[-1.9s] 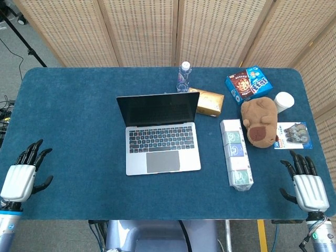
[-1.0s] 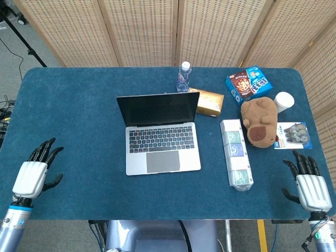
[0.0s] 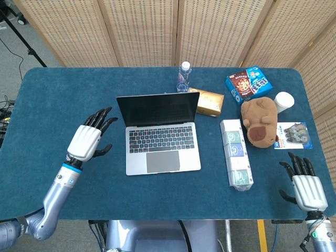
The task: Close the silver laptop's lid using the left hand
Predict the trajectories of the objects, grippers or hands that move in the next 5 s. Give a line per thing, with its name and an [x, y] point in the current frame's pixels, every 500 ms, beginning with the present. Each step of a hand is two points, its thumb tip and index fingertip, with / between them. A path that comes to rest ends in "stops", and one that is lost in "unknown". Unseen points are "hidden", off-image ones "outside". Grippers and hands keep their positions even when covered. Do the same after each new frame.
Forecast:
silver laptop: [160, 133] [160, 133] [160, 133] [160, 133] [160, 133] [160, 133] [160, 133] [161, 135] [162, 137] [163, 139] [164, 143]
left robot hand: [111, 145]/[117, 119] [122, 134]/[129, 108] [130, 124]/[140, 97] [136, 120]/[147, 93] [140, 121]/[150, 95] [141, 124]/[150, 97] [139, 124]/[148, 98] [143, 127]/[152, 100] [146, 132]/[155, 105] [149, 138]/[158, 111] [152, 145]/[162, 118]

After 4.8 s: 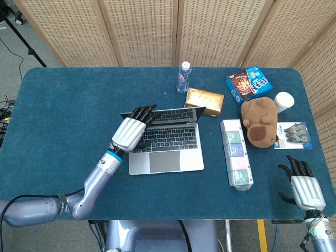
silver laptop: [164, 141] [165, 146] stops
left robot hand: [151, 141]/[160, 114] [154, 150]/[165, 124] [153, 159]/[165, 132] [151, 165]/[163, 140] [152, 176]/[165, 151] [152, 184]/[164, 159] [151, 189]/[163, 163] [148, 193]/[160, 168] [143, 196]/[154, 171] [141, 197]/[151, 172] [141, 183]/[152, 157]
right robot hand: [279, 193]/[279, 166] [279, 193]/[279, 166] [280, 193]/[279, 166] [282, 193]/[281, 166] [284, 192]/[284, 165] [285, 193]/[284, 166] stops

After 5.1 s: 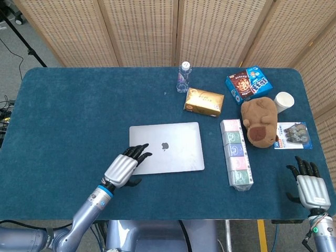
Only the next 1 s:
left robot hand: [141, 180]/[152, 154] [102, 163]/[109, 136] [63, 168]/[66, 140]

